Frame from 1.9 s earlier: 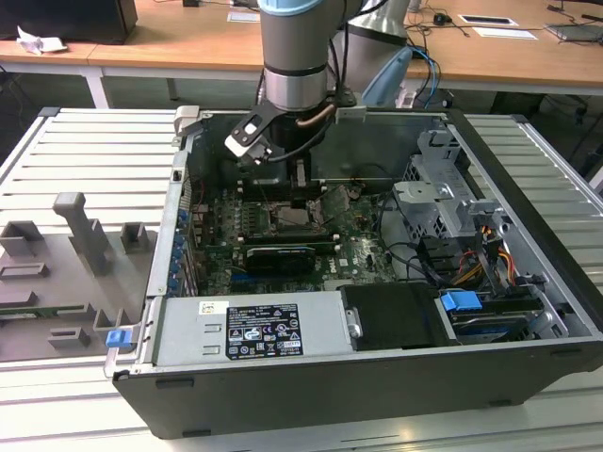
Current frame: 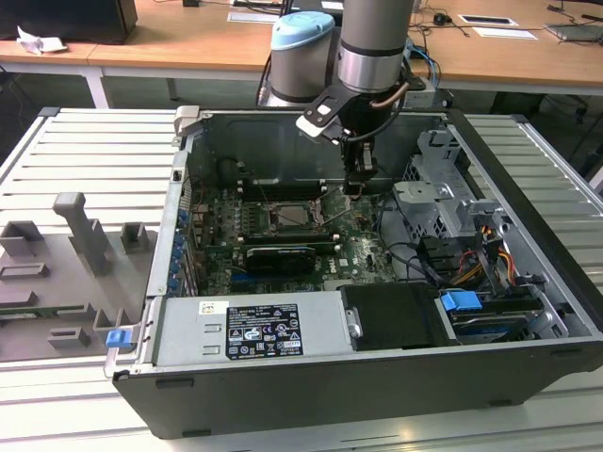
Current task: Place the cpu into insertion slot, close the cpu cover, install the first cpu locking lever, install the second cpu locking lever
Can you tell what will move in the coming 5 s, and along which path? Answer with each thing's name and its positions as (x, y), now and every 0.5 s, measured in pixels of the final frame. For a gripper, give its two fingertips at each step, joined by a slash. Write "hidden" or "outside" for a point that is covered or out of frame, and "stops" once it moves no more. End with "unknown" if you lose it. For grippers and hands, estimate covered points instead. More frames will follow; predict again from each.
metal CPU socket cover: (334, 204) (333, 204) (333, 203) (332, 203) (332, 202) (328, 201) (326, 201) (324, 200) stops
gripper: (352, 197)/(352, 197) (358, 197)/(358, 197) (359, 199)/(359, 199) (355, 201)/(355, 200) (346, 201)/(346, 201) (343, 201)/(343, 201) (341, 201)/(341, 201) (339, 201)/(339, 201) stops

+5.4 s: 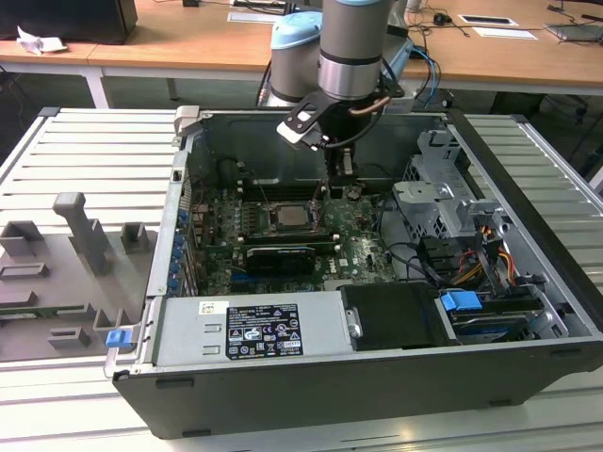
metal CPU socket cover: (319, 200) (319, 199) (318, 199) (317, 199) (316, 199) (315, 199) (314, 199) (314, 199) (302, 208) (293, 216) (293, 216)
gripper: (334, 201)/(334, 201) (333, 201)/(333, 201) (332, 201)/(332, 201) (330, 201)/(330, 201) (329, 201)/(329, 201) (328, 201)/(328, 201) (327, 201)/(327, 201) (326, 201)/(326, 201) (324, 201)/(324, 201) (321, 202)/(321, 201) (317, 203)/(317, 202)

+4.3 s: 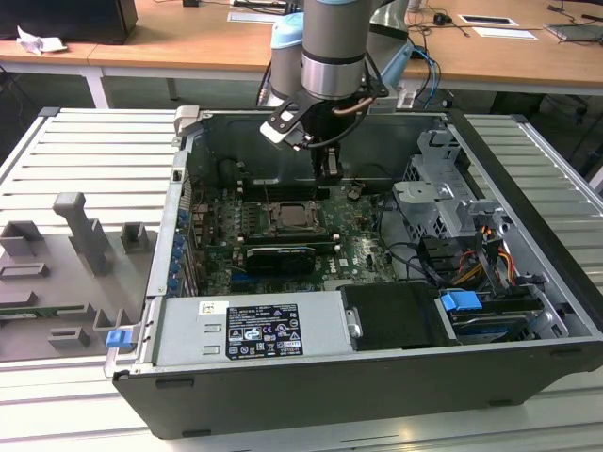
gripper: (321, 201)/(321, 201) (319, 202)/(319, 202) (310, 205)/(310, 205) (300, 207)/(300, 207) (293, 207)/(293, 207) (290, 207)/(290, 207) (289, 205)/(289, 205) (290, 191)/(290, 190) stops

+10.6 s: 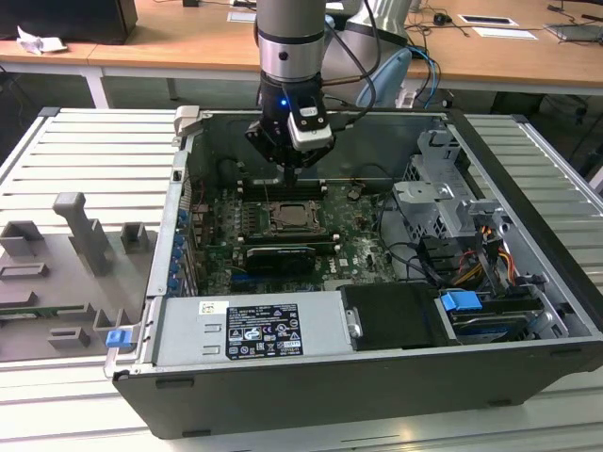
gripper: (291, 189)/(290, 189) (291, 189)/(290, 189) (291, 188)/(290, 188) (290, 188)/(290, 188) (290, 188)/(290, 188) (290, 188)/(290, 188) (290, 188)/(290, 188) (290, 188)/(290, 188) (290, 187)/(290, 187) (286, 187)/(286, 187) (277, 187)/(276, 187)

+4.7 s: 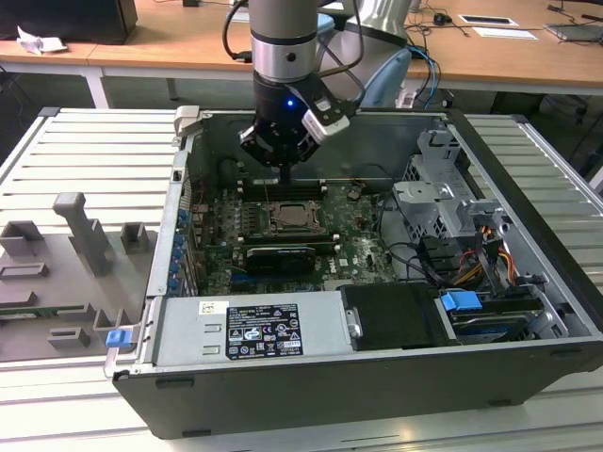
gripper: (283, 187)/(283, 187) (273, 187)/(272, 187) (269, 188)/(269, 188) (257, 191)/(257, 191) (255, 189)/(254, 189) (255, 189)/(254, 189) (256, 189)/(256, 189) (256, 188)/(256, 188) (256, 186)/(256, 186) (256, 183)/(256, 183) (262, 184)/(261, 184)

